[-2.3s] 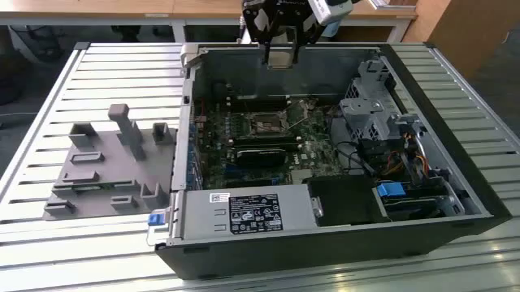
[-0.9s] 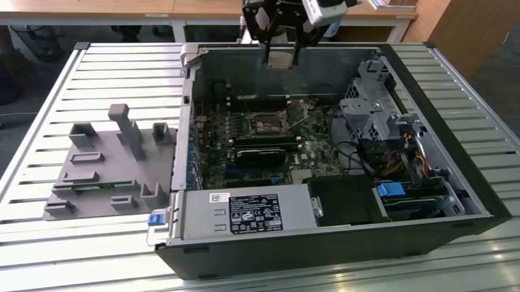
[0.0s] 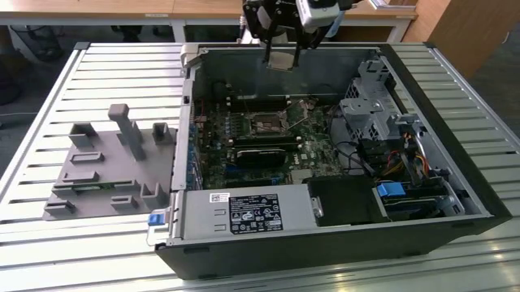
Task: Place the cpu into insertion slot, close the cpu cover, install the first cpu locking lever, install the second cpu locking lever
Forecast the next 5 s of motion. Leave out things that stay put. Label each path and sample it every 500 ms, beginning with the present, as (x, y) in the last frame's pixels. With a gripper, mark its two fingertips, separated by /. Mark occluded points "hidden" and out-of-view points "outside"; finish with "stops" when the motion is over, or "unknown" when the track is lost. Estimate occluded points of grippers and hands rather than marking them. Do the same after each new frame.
gripper: (292, 70)/(269, 66) (293, 71)/(270, 66) (293, 72)/(271, 66) (294, 73)/(272, 67) (294, 75)/(272, 67) (294, 76)/(273, 67) (294, 77)/(274, 67) (294, 78)/(275, 68) stops

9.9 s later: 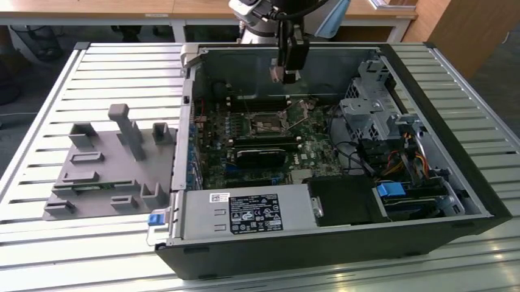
square silver CPU chip: (285, 75) (284, 77) (283, 80) (283, 83) (283, 86) (282, 87) (282, 89) (281, 91) (281, 92) stops
gripper: (287, 89)/(283, 75) (286, 92)/(282, 77) (285, 95)/(281, 80) (285, 98)/(281, 83) (284, 100)/(280, 86) (284, 102)/(280, 88) (284, 104)/(280, 89) (283, 105)/(279, 90) stops

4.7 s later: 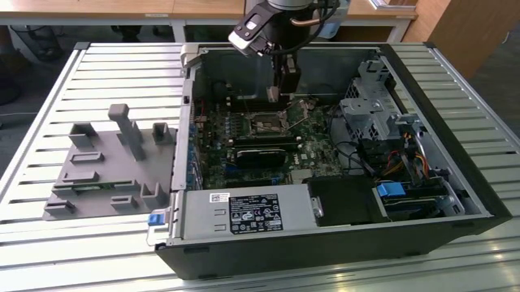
square silver CPU chip: (281, 94) (281, 96) (280, 97) (280, 98) (280, 100) (280, 101) (279, 102) (278, 103) stops
gripper: (282, 108)/(279, 93) (282, 109)/(278, 95) (282, 111)/(278, 96) (282, 112)/(278, 97) (282, 113)/(278, 99) (281, 115)/(278, 101) (281, 116)/(278, 102) (281, 117)/(277, 103) (279, 118)/(275, 103) stops

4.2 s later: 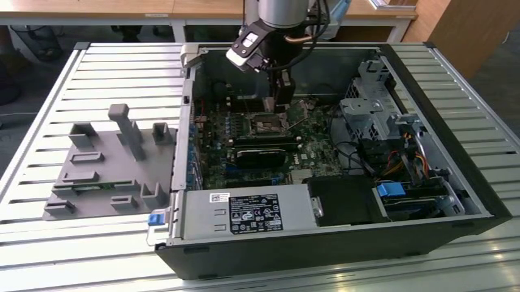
square silver CPU chip: (276, 105) (275, 105) (274, 106) (273, 106) (272, 106) (271, 108) (270, 109) (270, 110) (269, 111) stops
gripper: (278, 117)/(274, 103) (277, 117)/(273, 103) (274, 118)/(270, 104) (273, 118)/(270, 104) (273, 119)/(269, 105) (272, 120)/(268, 106) (271, 121)/(267, 108) (270, 122)/(267, 109) (269, 123)/(266, 110) stops

